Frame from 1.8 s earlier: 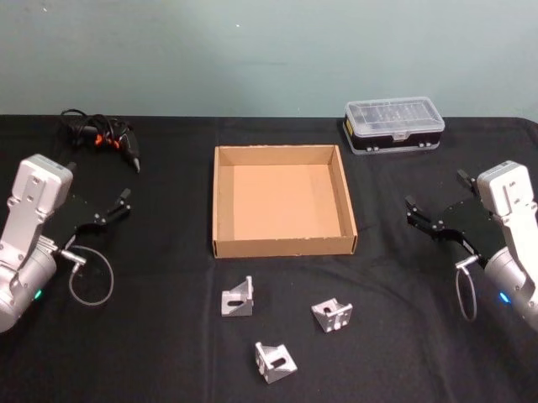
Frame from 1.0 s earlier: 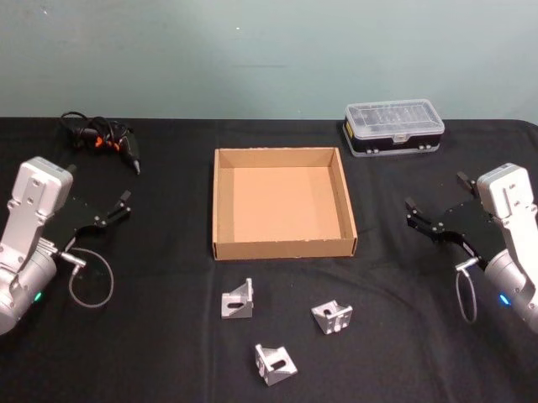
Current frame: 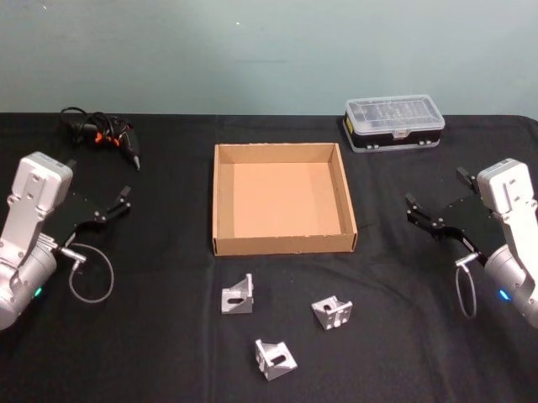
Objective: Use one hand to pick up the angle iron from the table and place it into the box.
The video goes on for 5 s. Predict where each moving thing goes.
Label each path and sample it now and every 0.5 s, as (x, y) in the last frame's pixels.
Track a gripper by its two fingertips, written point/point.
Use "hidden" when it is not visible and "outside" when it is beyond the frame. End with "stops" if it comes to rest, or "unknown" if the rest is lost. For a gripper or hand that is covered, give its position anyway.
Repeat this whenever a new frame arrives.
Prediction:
silver angle bracket: (332, 315) (332, 315) (332, 315) (332, 315) (332, 315) (332, 315) (332, 315) (332, 315) (332, 315) (332, 312) (318, 288)
robot's right gripper: (411, 200)/(459, 174) (408, 203)/(453, 173) (403, 230)/(432, 180) (403, 265)/(408, 203) (396, 317)/(382, 252) (381, 343)/(360, 281) (364, 352)/(341, 293) (354, 350)/(333, 293) (344, 336)/(329, 295) (338, 325)/(333, 310) (330, 309)/(328, 304)

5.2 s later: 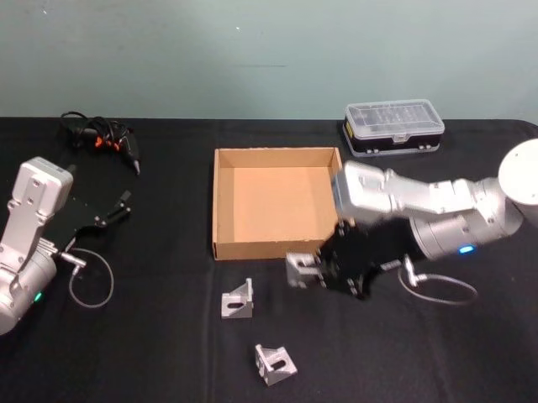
silver angle bracket: (303, 269) (299, 195) (311, 188) (310, 201) (307, 216) stops
robot's right gripper: (311, 282)/(310, 277) (299, 195)/(301, 192) (309, 187)/(311, 184) (307, 203)/(310, 200) (299, 207)/(312, 194) (299, 201)/(325, 170) (311, 225)/(331, 178) (337, 293)/(334, 235) (330, 335)/(319, 276) (318, 361)/(301, 302) (306, 377)/(287, 317)

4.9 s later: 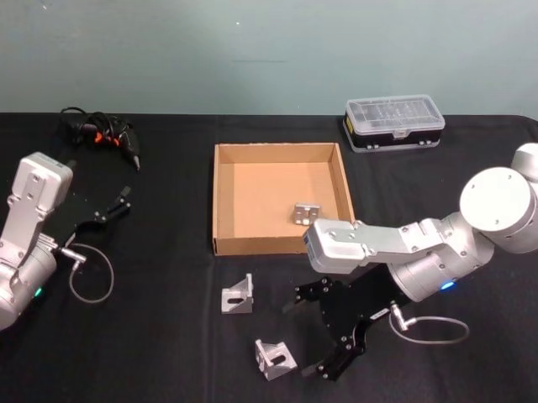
silver angle bracket: (274, 361) (274, 361) (274, 361) (274, 361) (273, 359) (270, 349) (264, 282) (276, 199) (275, 177) (267, 181) (261, 190)
robot's right gripper: (308, 374)/(289, 314) (295, 391)/(275, 331) (283, 399)/(262, 339) (276, 393)/(257, 335) (268, 379)/(255, 336) (264, 367)/(257, 340) (250, 300)/(250, 273) (263, 202)/(275, 183) (261, 176)/(278, 164) (252, 185)/(269, 174) (245, 197)/(262, 186)

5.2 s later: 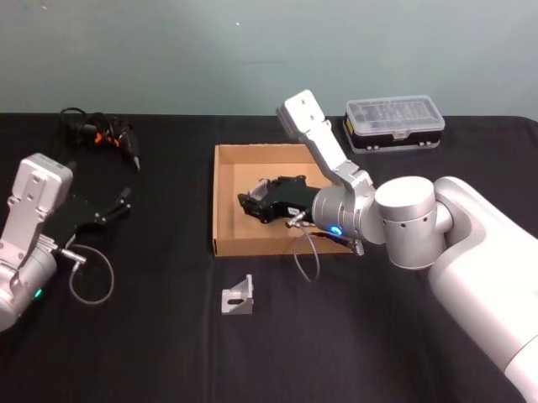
silver angle bracket: (259, 193) (250, 198) (241, 203) stops
robot's right gripper: (243, 199)/(262, 186) (236, 201)/(271, 176) (249, 200)/(286, 172) (262, 218)/(293, 182) (269, 274)/(286, 227) (273, 317)/(282, 265) (261, 322)/(270, 271) (250, 314)/(261, 266) (241, 315)/(251, 267) (235, 313)/(245, 267) (238, 302)/(243, 277)

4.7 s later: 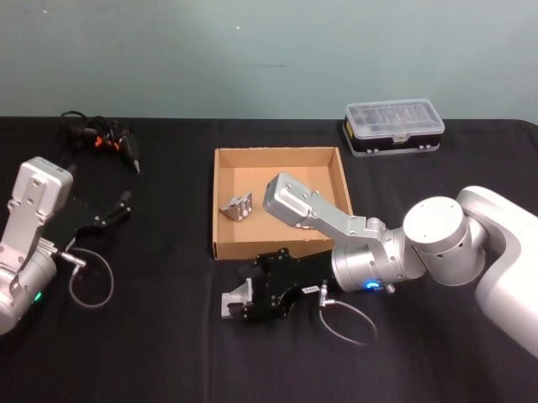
silver angle bracket: (238, 300) (238, 292) (245, 261) (259, 231) (277, 201) (296, 171) (295, 176) (291, 183) stops
robot's right gripper: (235, 309)/(244, 270) (237, 301)/(242, 278) (238, 278)/(245, 256) (273, 213)/(286, 195) (299, 163)/(316, 154) (293, 162)/(311, 154) (287, 174)/(305, 165) (284, 179)/(303, 169) (275, 173)/(312, 155) (292, 157)/(336, 133) (326, 157)/(373, 126)

